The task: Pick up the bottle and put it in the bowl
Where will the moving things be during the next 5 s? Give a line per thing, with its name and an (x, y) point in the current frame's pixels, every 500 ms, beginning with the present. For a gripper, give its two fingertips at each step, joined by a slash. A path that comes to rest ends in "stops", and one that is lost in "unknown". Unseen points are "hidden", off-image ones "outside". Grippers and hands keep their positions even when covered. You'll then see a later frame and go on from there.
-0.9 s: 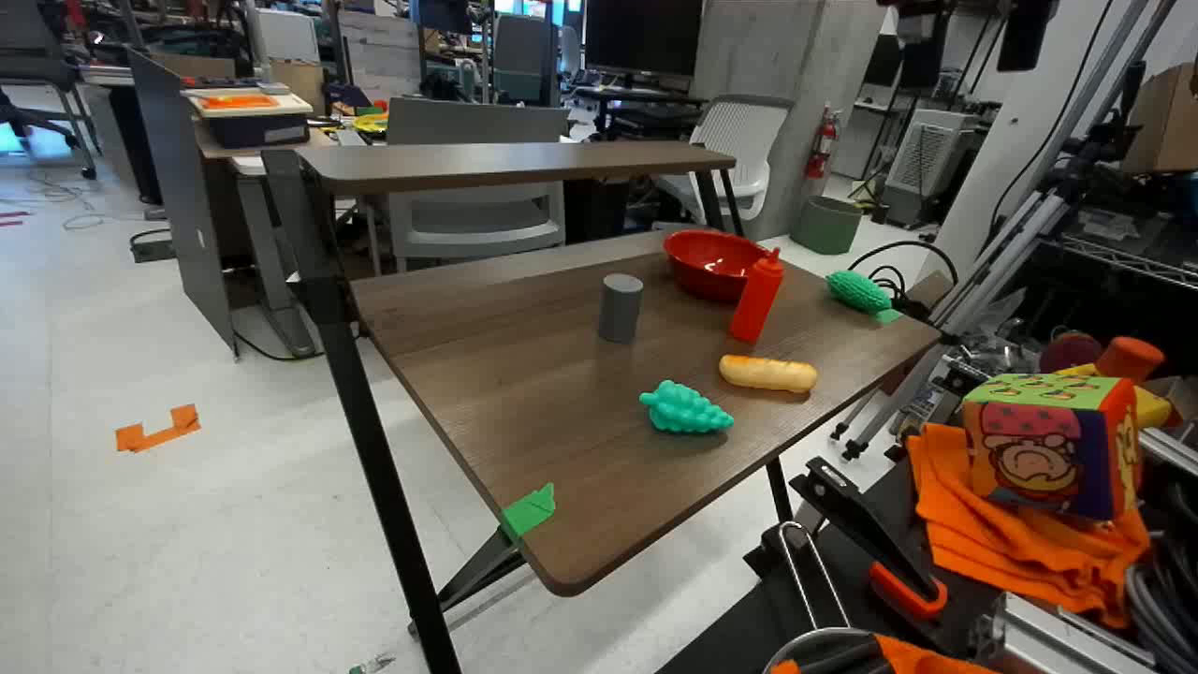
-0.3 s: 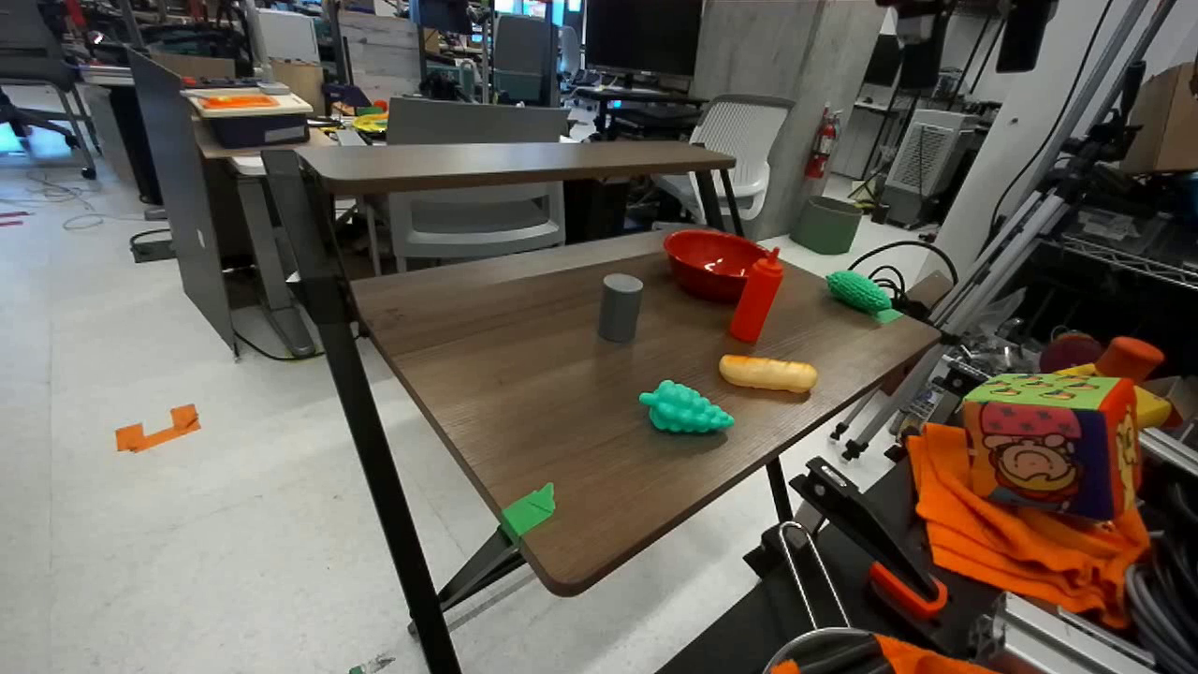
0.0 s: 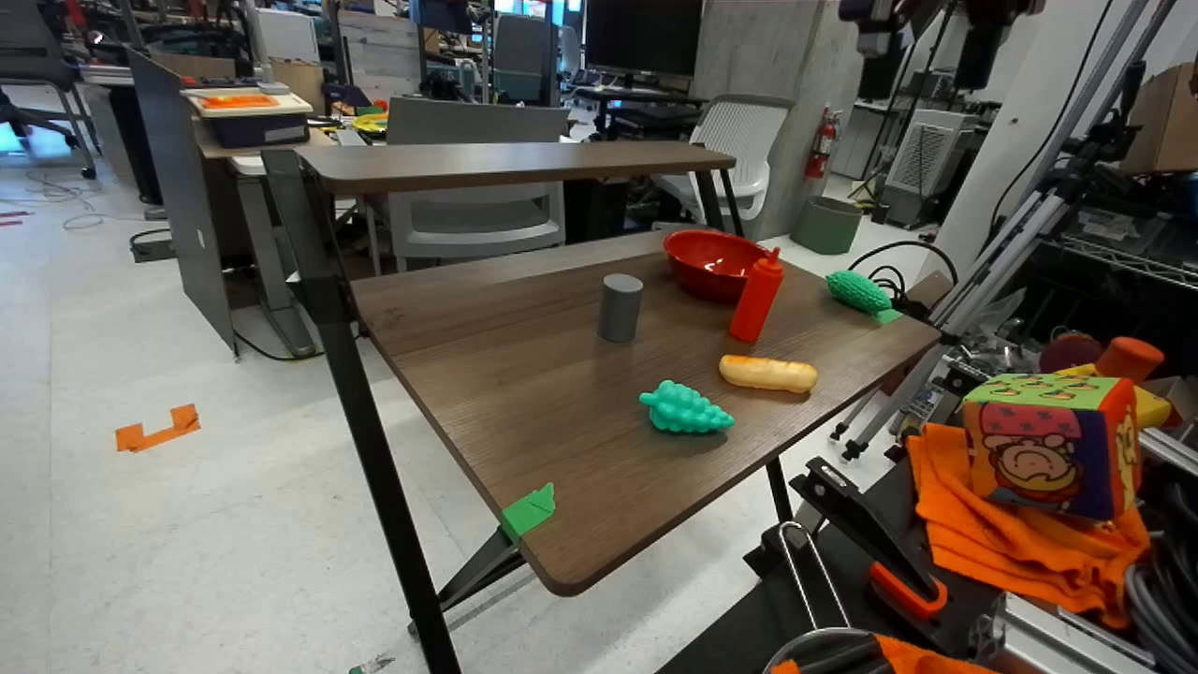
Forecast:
red squeeze bottle: (756, 298) (756, 298) (756, 298) (753, 297) (751, 296) (737, 269) (737, 193) (737, 176) (728, 213) (719, 242) (717, 247)
gripper: (964, 88)/(877, 99) (867, 172)/(792, 174) (827, 237)/(762, 245) (787, 267)/(729, 280) (767, 295)/(733, 304) (752, 279)/(729, 285) (752, 196)/(728, 198) (753, 164)/(730, 165) (741, 215)/(719, 218) (727, 249)/(707, 255) (743, 237)/(699, 253)

